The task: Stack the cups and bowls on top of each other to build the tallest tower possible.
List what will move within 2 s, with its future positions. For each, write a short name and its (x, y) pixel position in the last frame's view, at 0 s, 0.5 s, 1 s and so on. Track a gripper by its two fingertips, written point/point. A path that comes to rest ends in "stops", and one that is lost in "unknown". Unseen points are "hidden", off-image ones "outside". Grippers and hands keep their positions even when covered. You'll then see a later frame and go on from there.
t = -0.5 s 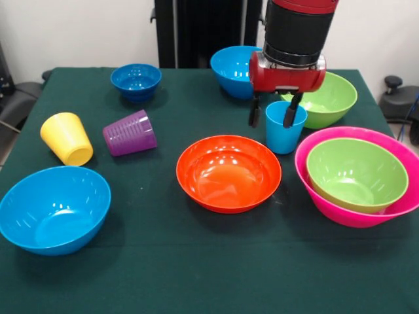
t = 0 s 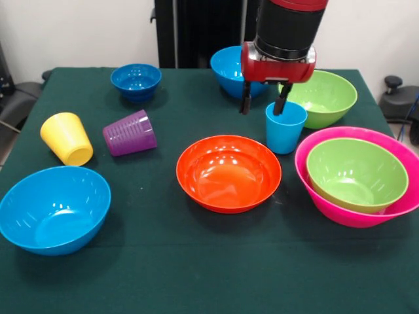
gripper: (277, 117)/(252, 116) (270, 113)/(245, 112) (266, 113)/(242, 111) (254, 117)/(230, 117) (247, 125)/(224, 125)

